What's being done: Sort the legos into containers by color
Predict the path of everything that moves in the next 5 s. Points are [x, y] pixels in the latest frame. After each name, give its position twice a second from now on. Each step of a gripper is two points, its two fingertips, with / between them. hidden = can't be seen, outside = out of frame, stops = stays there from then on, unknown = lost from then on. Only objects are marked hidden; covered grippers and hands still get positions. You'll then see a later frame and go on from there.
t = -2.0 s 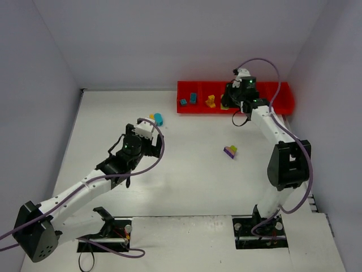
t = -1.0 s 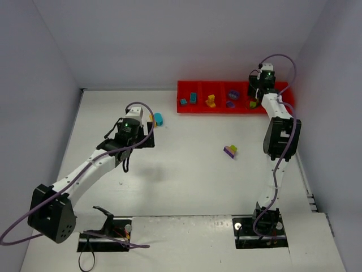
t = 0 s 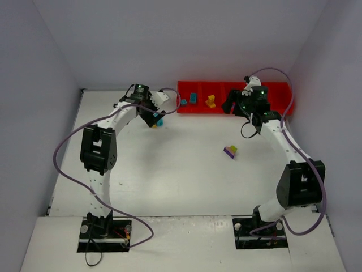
rounded teal brick: [158, 119] [159, 119] [160, 119] [163, 117] [174, 123] [177, 122] [184, 114] [189, 94] [189, 102] stops
long yellow brick: [153, 120] [153, 120] hidden [156, 119] [166, 128] [169, 130] [165, 133] [160, 120] [156, 114] [163, 108] [165, 98]
flat beige tile: hidden hidden hidden hidden hidden hidden hidden hidden hidden [165, 115] [167, 105]
robot's left gripper: [148, 111]/[157, 123] [150, 116]/[157, 126] [153, 119]/[158, 127] [156, 114]/[162, 123] [165, 120]/[171, 131] [165, 123]/[171, 134] [160, 132]/[168, 141] [153, 121]/[164, 122] [149, 120]/[158, 116] [159, 116]/[165, 110] [162, 106]/[166, 100]
robot's right gripper: [222, 106]/[233, 107] [223, 112]/[234, 113] [221, 114]/[232, 115] [198, 117]/[209, 117] [173, 123]/[184, 121] [171, 126]/[174, 125] [185, 113]/[189, 113] [186, 97]/[191, 96] [182, 99]/[191, 97] [186, 102]/[195, 98] [173, 115]/[181, 108]

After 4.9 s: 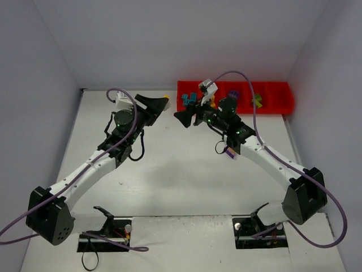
long yellow brick: [165, 98] [165, 97] [165, 96] [165, 96] [167, 98] [169, 100] [170, 100] [173, 104] [170, 101] [166, 115] [164, 125]
flat beige tile: [167, 105] [167, 104] [168, 103] [168, 103] hidden hidden [171, 105] [174, 111] [189, 113] hidden hidden
robot's left gripper: [162, 106]/[166, 100] [162, 106]/[166, 99] [162, 105]/[166, 98] [163, 106]/[167, 99] [164, 107]/[168, 100] [162, 107]/[170, 99] [163, 106]/[168, 102] [165, 110]/[171, 105] [162, 103]/[166, 98] [157, 117]/[165, 116] [156, 126]/[165, 127]
robot's right gripper: [174, 114]/[183, 108] [162, 114]/[171, 106] [161, 108]/[168, 102] [161, 106]/[165, 103] [163, 108]/[167, 104] [164, 109]/[168, 106] [164, 109]/[168, 106] [168, 115]/[171, 111] [182, 119]/[186, 116] [258, 91]/[263, 92] [274, 95]/[279, 97]

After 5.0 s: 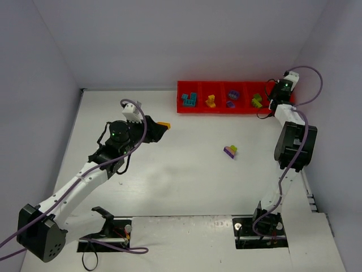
long yellow brick: [163, 125] [165, 128] [169, 128] [178, 121] [199, 96] [213, 99] [212, 97] [210, 96] [205, 95] stops
robot's left gripper: [156, 126]/[165, 126] [159, 128]/[168, 129] [160, 127]/[169, 130] [172, 117]/[180, 123] [195, 94]/[203, 100] [208, 96]/[215, 101] [204, 88]/[216, 95] [197, 95]/[210, 101] [180, 111]/[194, 119] [162, 138]/[176, 145] [160, 143]/[174, 150]
robot's right gripper: [274, 96]/[278, 97] [273, 89]/[281, 92] [265, 85]/[277, 88] [230, 86]/[240, 88] [229, 120]/[239, 124] [228, 132]/[238, 136] [228, 136]/[238, 140] [228, 140]/[238, 144] [231, 138]/[242, 145] [229, 146]/[237, 151] [228, 149]/[232, 152]

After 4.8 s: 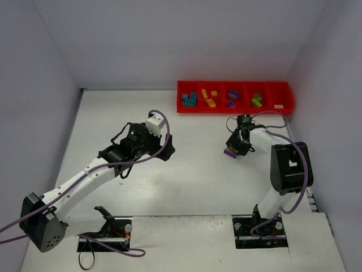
small lime green brick: [233, 148] [226, 140] hidden hidden hidden hidden hidden [222, 104] hidden hidden hidden
long purple brick: [230, 153] [222, 144] [207, 130] [201, 126] hidden hidden hidden [185, 138] [181, 143] [177, 137] [180, 119]
robot's left gripper: [160, 142]/[174, 149] [163, 145]/[177, 150] [180, 142]/[193, 144] [192, 134]/[204, 136] [191, 125]/[203, 127] [194, 124]/[201, 126] [193, 129]/[197, 130] [185, 137]/[189, 138] [180, 142]/[184, 144] [179, 142]/[183, 144] [180, 117]/[182, 118]
robot's right gripper: [229, 148]/[235, 153] [224, 146]/[228, 148] [206, 120]/[209, 121] [197, 119]/[200, 120] [195, 120]/[198, 121] [194, 121]/[197, 122] [192, 122]/[195, 123] [217, 103]/[221, 105] [255, 89]/[258, 91] [249, 89]/[258, 94] [208, 105]/[218, 102]

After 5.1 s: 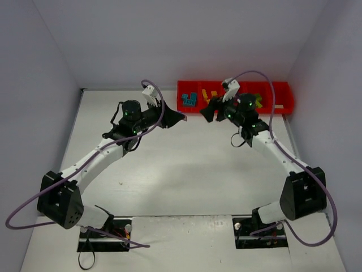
long purple brick: [182, 115] [177, 116] hidden hidden [182, 114] [206, 100] hidden hidden [232, 99] stops
robot's left gripper: [180, 114]/[183, 115] [174, 114]/[177, 115] [174, 118]/[177, 118] [174, 118]/[177, 118] [166, 119]/[178, 118] [128, 117]/[146, 115] [111, 138]/[130, 136] [102, 144]/[124, 141] [100, 144]/[123, 142] [96, 145]/[119, 143] [90, 154]/[113, 149]
robot's right gripper: [201, 110]/[211, 106] [180, 121]/[189, 111] [172, 125]/[179, 114] [172, 123]/[175, 119] [176, 122]/[178, 120] [206, 105]/[208, 105] [226, 95]/[228, 95] [226, 94]/[237, 95] [243, 105]/[264, 107] [250, 129]/[271, 132] [247, 133]/[269, 136]

